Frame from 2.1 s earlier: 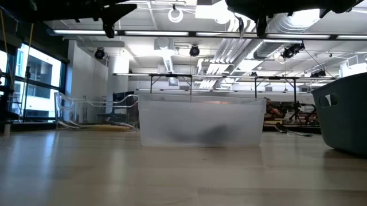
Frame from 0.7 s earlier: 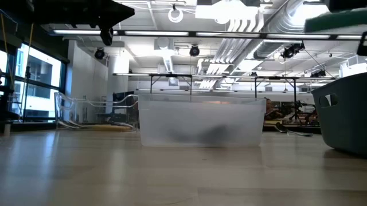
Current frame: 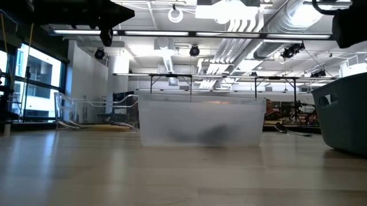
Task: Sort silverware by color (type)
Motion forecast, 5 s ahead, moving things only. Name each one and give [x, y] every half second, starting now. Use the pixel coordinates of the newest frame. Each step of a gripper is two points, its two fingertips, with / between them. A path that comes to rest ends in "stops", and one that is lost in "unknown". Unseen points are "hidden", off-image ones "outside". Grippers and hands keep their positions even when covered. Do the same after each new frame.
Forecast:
robot's left gripper: [135, 14]/[135, 14] [135, 14]/[135, 14] [135, 14]/[135, 14] [135, 16]/[135, 16] [135, 16]/[135, 16] [135, 16]/[135, 16] [135, 16]/[135, 16] [134, 14]/[134, 14] [130, 7]/[130, 7] stops
robot's right gripper: outside outside outside outside outside outside [331, 2]/[321, 16] outside/[275, 8] [210, 8]/[211, 19] [208, 6]/[207, 15] [207, 14]/[206, 22]

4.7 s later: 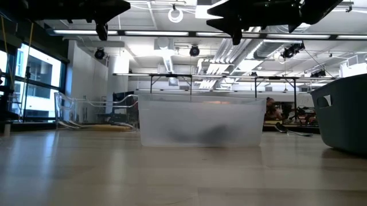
robot's left gripper: [130, 6]/[130, 6] [130, 6]/[130, 6] [130, 6]/[130, 6] [130, 6]/[130, 6] [130, 6]/[130, 5] [130, 6]/[130, 5] [131, 9]/[129, 2] [132, 12]/outside outside outside outside
robot's right gripper: [207, 14]/[207, 22] [207, 16]/[207, 20] [207, 17]/[207, 17] [207, 17]/[207, 17] [207, 16]/[207, 16] [207, 16]/[207, 16] [207, 16]/[207, 16] [207, 16]/[207, 16] [207, 17]/[207, 17] [208, 22]/[208, 22] [208, 28]/[208, 28]

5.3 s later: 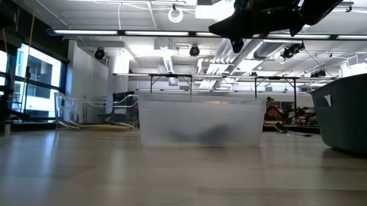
green-handled spoon: hidden hidden hidden hidden [7, 128] [3, 116] hidden [136, 32] [155, 26] [154, 22] [161, 21]
robot's left gripper: outside outside outside outside outside outside outside [147, 28]/[146, 27] [158, 21]/[158, 20] [157, 17]/[157, 15] [165, 19]/[165, 17]
robot's right gripper: [209, 30]/[209, 30] [211, 31]/[211, 31] [211, 32]/[211, 32] [211, 32]/[211, 32] [211, 32]/[211, 32] [211, 33]/[211, 33] [211, 33]/[211, 33] [213, 29]/[213, 29] [210, 16]/[210, 16] [207, 16]/[207, 16] [184, 23]/[184, 24]

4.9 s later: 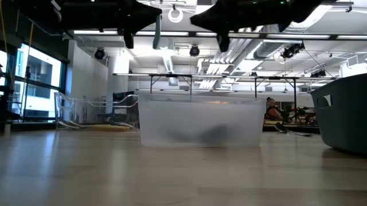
green-handled spoon: [158, 22] [170, 20] [172, 15] [173, 16] [173, 16] [174, 16] [176, 18] [186, 23] [219, 26] [225, 24] [236, 17]
robot's left gripper: [161, 15]/[161, 14] [173, 13]/[173, 12] [174, 9]/[174, 8] [175, 10]/[175, 8] [175, 13]/[175, 7] [175, 12]/[175, 6] [175, 19]/[175, 6] [165, 23]/[165, 9] [131, 26]/[131, 14] [130, 24]/[130, 20] [130, 23]/[130, 23]
robot's right gripper: [192, 21]/[192, 21] [173, 20]/[174, 31] [166, 15]/[168, 28] [167, 18]/[167, 22] [167, 18]/[167, 22] [167, 18]/[167, 21] [167, 17]/[167, 21] [178, 24]/[179, 27] [216, 38]/[216, 41] [220, 31]/[220, 34] [224, 21]/[224, 26]

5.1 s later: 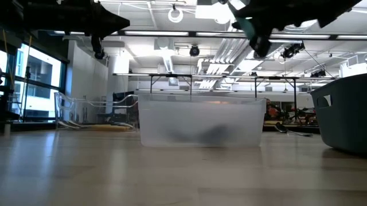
green-handled spoon: [239, 16] hidden [348, 5] [360, 57] hidden hidden hidden hidden hidden hidden hidden
robot's left gripper: [130, 23]/[130, 23] [130, 24]/[130, 24] [130, 28]/[130, 28] [130, 28]/[130, 28] [130, 29]/[130, 29] stops
robot's right gripper: [232, 20]/[231, 25] outside outside outside outside outside outside outside outside outside outside

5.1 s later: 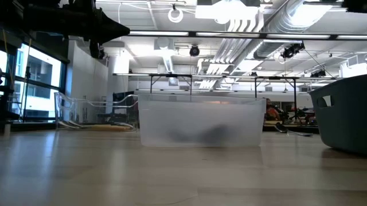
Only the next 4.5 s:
robot's left gripper: [130, 31]/[130, 31] [130, 28]/[130, 28] [130, 24]/[130, 24] [131, 10]/[131, 10] stops
robot's right gripper: outside/[347, 7] [253, 16]/[254, 33] [207, 19]/[207, 33] [207, 15]/[206, 26] [206, 21]/[206, 22] [207, 23]/[207, 23] [207, 23]/[207, 23] [207, 24]/[207, 24] [207, 30]/[207, 34] [207, 33]/[209, 42]

